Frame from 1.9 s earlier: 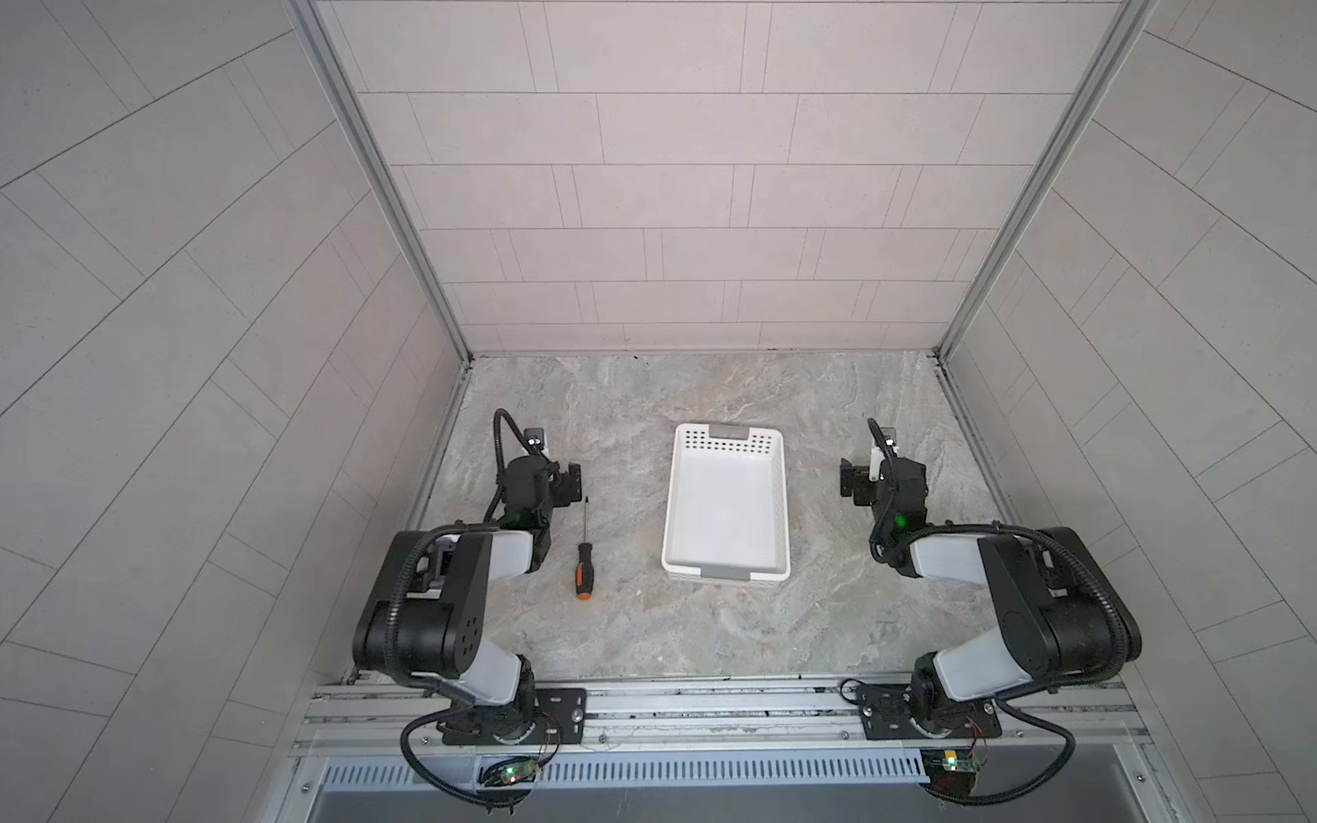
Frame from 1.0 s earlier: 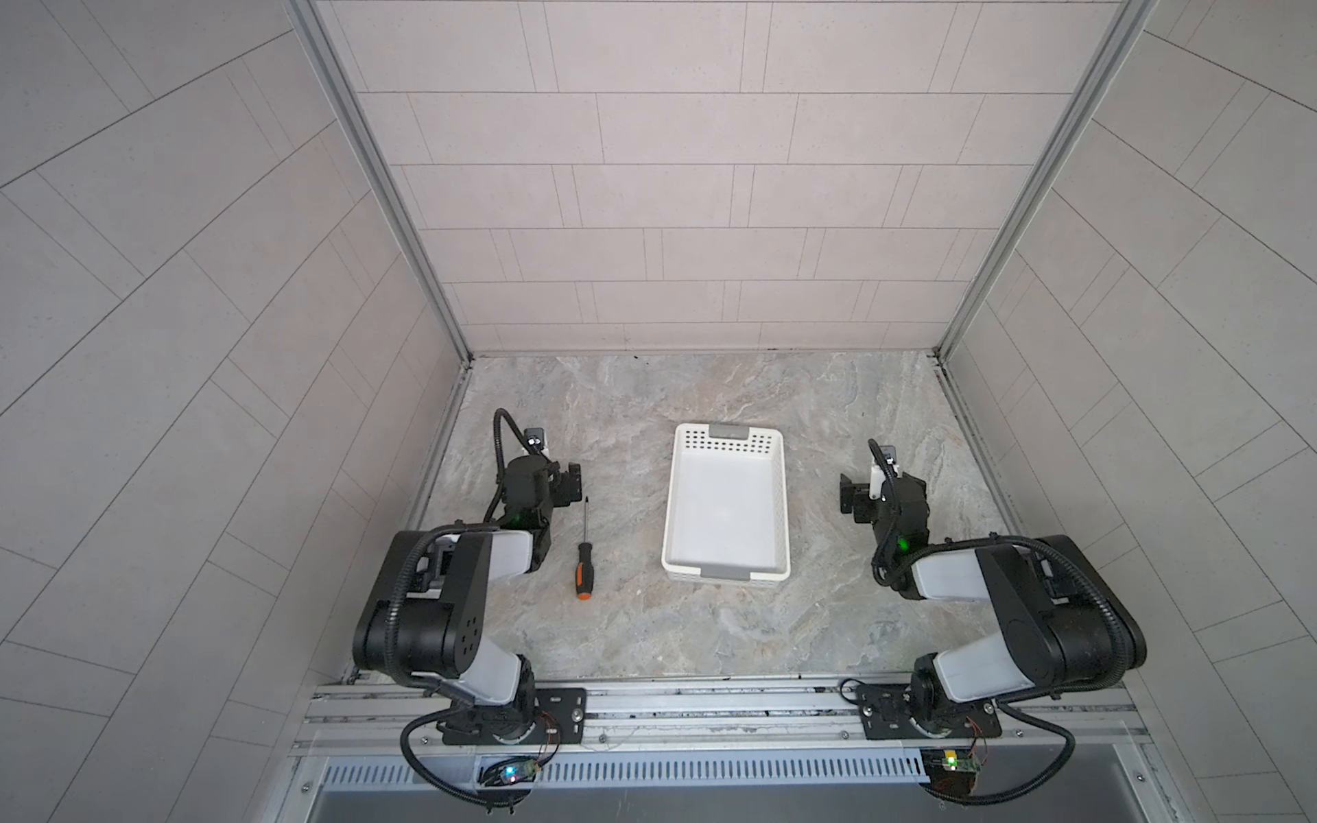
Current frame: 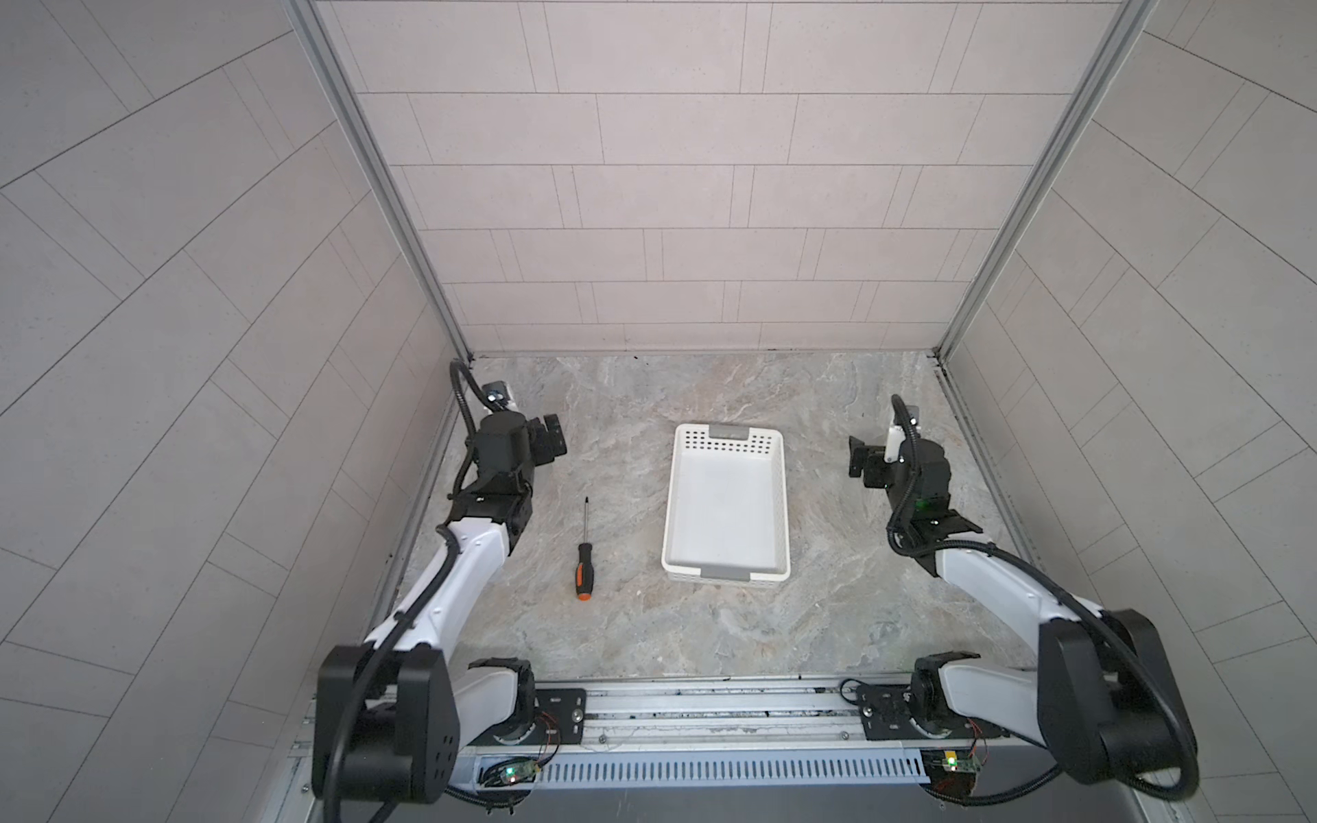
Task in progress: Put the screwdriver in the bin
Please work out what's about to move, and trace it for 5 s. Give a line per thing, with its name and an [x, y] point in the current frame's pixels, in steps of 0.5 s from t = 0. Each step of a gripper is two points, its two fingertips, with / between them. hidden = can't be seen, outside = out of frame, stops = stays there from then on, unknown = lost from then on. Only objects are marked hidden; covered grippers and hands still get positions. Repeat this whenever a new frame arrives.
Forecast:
black and orange screwdriver: [584, 558] [584, 558] [584, 558] [584, 558] [584, 558] [584, 558] [585, 558] [588, 556] [590, 536] [653, 490] [726, 490]
left gripper: [533, 422]/[554, 418] [529, 455]/[549, 459] [558, 521]/[577, 525] [574, 555]/[595, 559] [576, 565]/[600, 568] [576, 569]/[601, 571] [578, 568]/[599, 570] [580, 566]/[597, 568] [582, 546]/[599, 548] [643, 499]/[659, 502] [715, 497]/[732, 503]
right gripper: [852, 438]/[875, 446] [840, 420]/[868, 430] [837, 473]/[863, 479] [843, 500]/[866, 508] [851, 505]/[874, 517] stops

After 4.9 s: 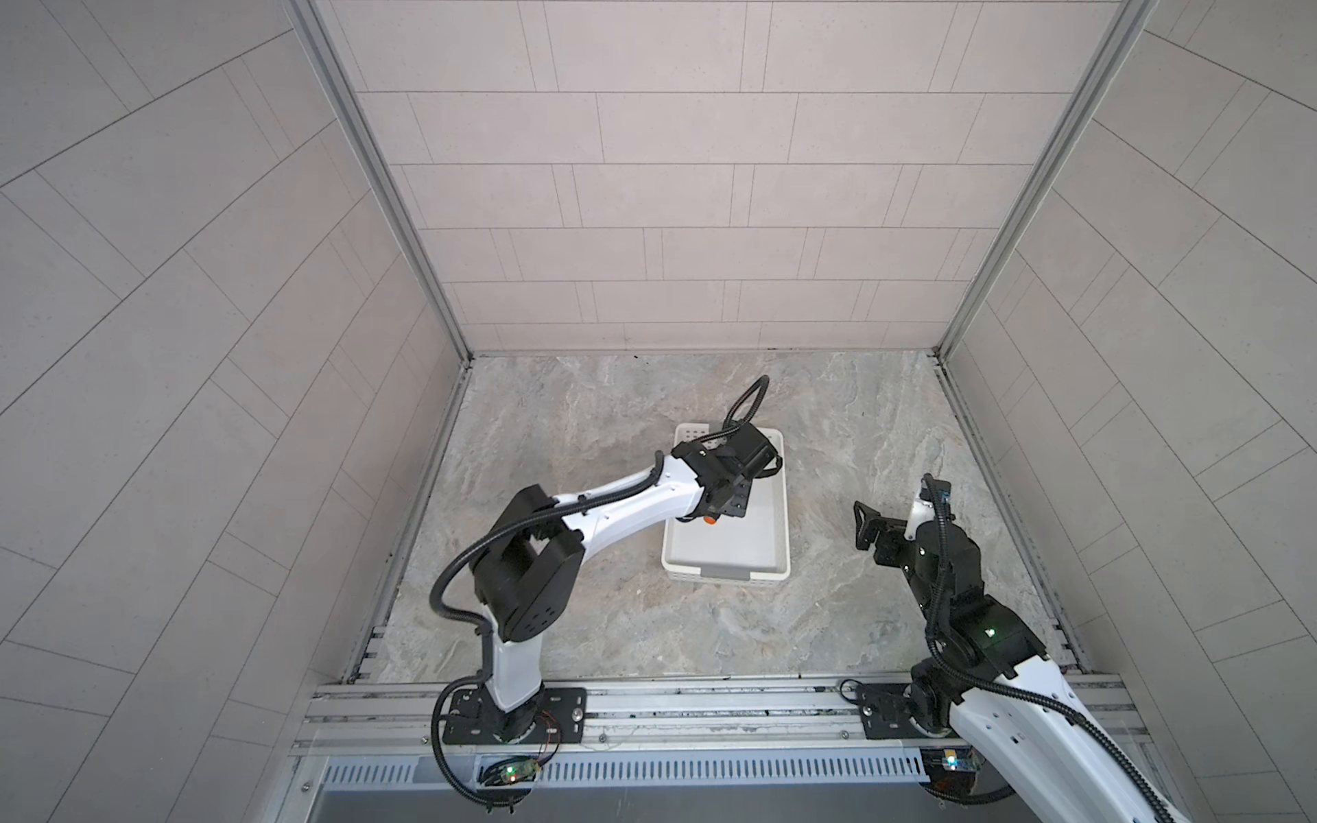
black and orange screwdriver: [724, 488] [731, 502] [731, 507] stops
left gripper: [714, 494]/[731, 500] [720, 508]/[737, 514] [719, 513]/[735, 520] [716, 518]/[741, 525] [713, 479]/[740, 489] [543, 438]/[572, 442] [501, 465]/[527, 467] [534, 477]/[559, 476] [543, 473]/[567, 473] [546, 466]/[569, 467] [550, 464]/[571, 465]
right gripper: [856, 502]/[879, 516] [856, 502]/[879, 516] [856, 502]/[879, 516] [856, 502]/[879, 516] [858, 502]/[880, 515] [858, 500]/[881, 512] [866, 490]/[888, 506] [853, 481]/[873, 496] [849, 475]/[870, 486] [848, 469]/[869, 477] [845, 466]/[866, 471]

